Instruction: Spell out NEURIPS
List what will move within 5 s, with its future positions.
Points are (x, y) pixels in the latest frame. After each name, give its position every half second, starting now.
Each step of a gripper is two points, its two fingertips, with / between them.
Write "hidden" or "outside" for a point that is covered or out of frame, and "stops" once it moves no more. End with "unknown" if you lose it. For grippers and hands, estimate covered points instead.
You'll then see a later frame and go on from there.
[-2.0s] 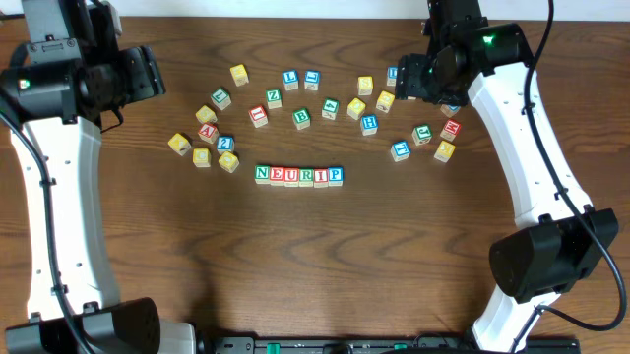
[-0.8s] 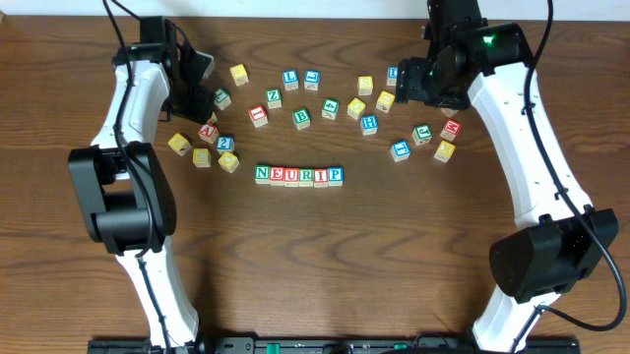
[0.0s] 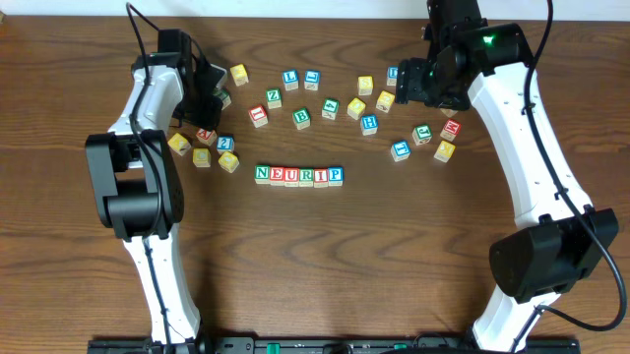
robot's left gripper: (199, 116)/(216, 123) (203, 115)/(213, 118) (221, 81)/(233, 83) (326, 123)/(339, 125) (356, 160)/(367, 161) (352, 161)/(371, 162) (335, 127)/(355, 127) (209, 74)/(232, 66) (125, 93)/(147, 81) (117, 95)/(139, 83) (118, 97)/(140, 85)
robot's right gripper: (399, 92)/(437, 97) (399, 92)/(438, 98) (407, 85)/(446, 90) (464, 76)/(503, 88) (467, 81)/(506, 94) (467, 83)/(506, 96) (467, 83)/(506, 97) (439, 89)/(478, 99) (374, 117)/(411, 120) (345, 127)/(379, 128) (341, 145)/(371, 146)

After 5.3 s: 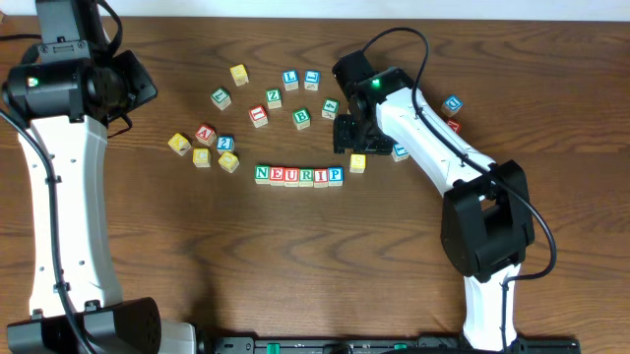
yellow S block: (357, 163) (357, 163) (357, 163) (357, 163) (357, 164) (359, 166) (362, 171) (356, 173) stops
robot's right gripper: (341, 149)/(371, 150) (342, 149)/(369, 150) (345, 158)/(368, 158) (349, 157)/(366, 157) (350, 162)/(367, 162) (354, 161)/(362, 160) (359, 168)/(367, 167) (353, 167)/(361, 167) (352, 166)/(361, 166) (349, 170)/(358, 169) (345, 171)/(363, 170)

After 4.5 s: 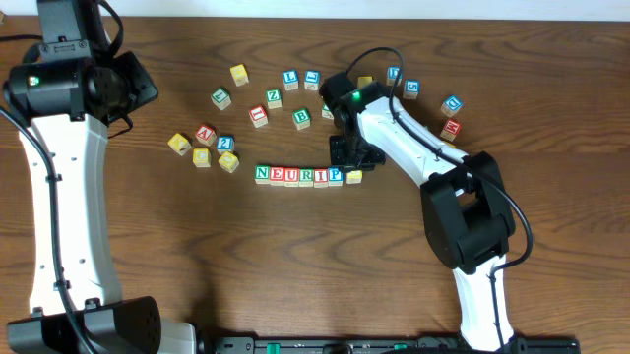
yellow S block: (353, 174) (357, 176) (362, 188) (362, 188) (362, 188) (364, 186) (366, 183) (370, 179) (370, 178) (369, 178) (359, 179)
robot's right gripper: (349, 170)/(358, 169) (345, 171)/(363, 170) (345, 170)/(361, 169) (363, 160)/(371, 159) (359, 191)/(359, 191) (358, 203)/(358, 203) (355, 183)/(355, 183) (351, 158)/(351, 158) (388, 161)/(388, 161) (383, 178)/(383, 178) (371, 182)/(371, 182)

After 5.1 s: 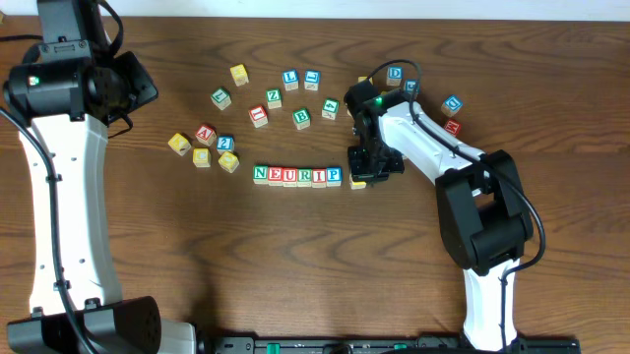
yellow S block: (357, 179) (353, 178) (345, 178) stops
robot's left gripper: (119, 99)/(141, 86) (119, 99)/(141, 86) (119, 99)/(141, 86) (119, 99)/(141, 86) (141, 119)/(159, 113) (200, 163)/(213, 161) (231, 168)/(232, 168) (238, 174)/(239, 174) (239, 169)/(240, 168) (240, 176)/(242, 176) (247, 177)/(249, 177)
robot's right gripper: (370, 181)/(370, 181) (363, 178)/(363, 178) (354, 176)/(354, 176) (356, 170)/(356, 170) (362, 165)/(363, 165) (365, 171)/(368, 171) (366, 172)/(366, 172) (365, 176)/(365, 176) stops

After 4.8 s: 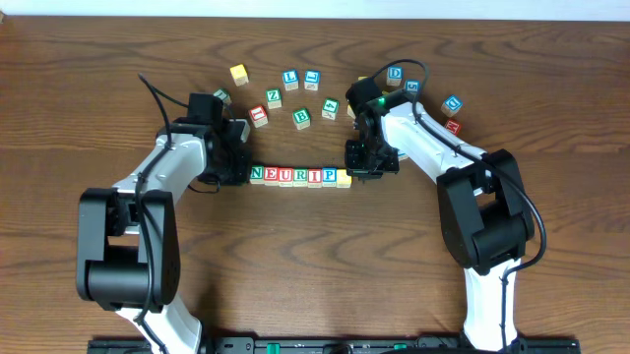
yellow S block: (344, 178) (349, 178) (350, 178) (350, 177) (357, 176) (357, 170) stops
green N block: (256, 175) (263, 176) (264, 176) (264, 176) (271, 178) (272, 174) (271, 168) stops
red E block: (271, 176) (276, 177) (278, 177) (278, 177) (285, 178) (285, 174) (285, 167) stops
red U block: (285, 177) (291, 178) (292, 178) (292, 178) (299, 178) (300, 174) (299, 167) stops
green R block: (300, 177) (306, 178) (307, 178) (307, 178) (314, 178) (315, 173) stops
red I block: (315, 178) (320, 178) (321, 178) (322, 178) (329, 177) (329, 172) stops
blue P block: (329, 177) (335, 177) (336, 177) (336, 177) (343, 176) (344, 171) stops
robot's left gripper: (246, 176)/(247, 176) (252, 177)/(253, 177) (253, 178)/(255, 178) (254, 179)/(255, 179) (262, 182)/(264, 182) (263, 178)/(265, 177) (263, 171)/(264, 171) (263, 169)/(264, 169) (266, 170)/(268, 170) (264, 171)/(265, 171) (256, 174)/(258, 174)
robot's right gripper: (361, 177)/(361, 177) (359, 177)/(359, 177) (359, 171)/(359, 171) (360, 174)/(360, 174) (366, 172)/(366, 172) (365, 165)/(365, 165) (365, 158)/(365, 158) (366, 160)/(366, 160) stops

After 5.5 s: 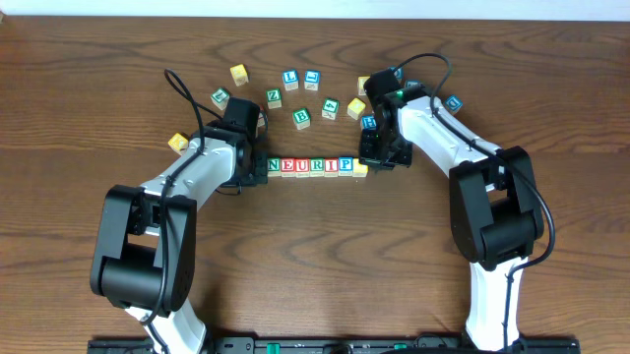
robot's left gripper: (248, 177)/(250, 177) (245, 173)/(246, 173) (228, 161)/(229, 161) (223, 162)/(225, 162) (223, 162)/(225, 162) (212, 135)/(214, 135) (143, 118)/(174, 111) (127, 132)/(186, 118) stops
robot's right gripper: (375, 167)/(375, 167) (375, 166)/(375, 166) (370, 166)/(370, 166) (369, 165)/(369, 165) (368, 165)/(368, 165) (382, 139)/(382, 139) (399, 104)/(409, 104) (402, 98)/(460, 99) (406, 99)/(465, 100) (405, 76)/(464, 77) (436, 83)/(497, 81)

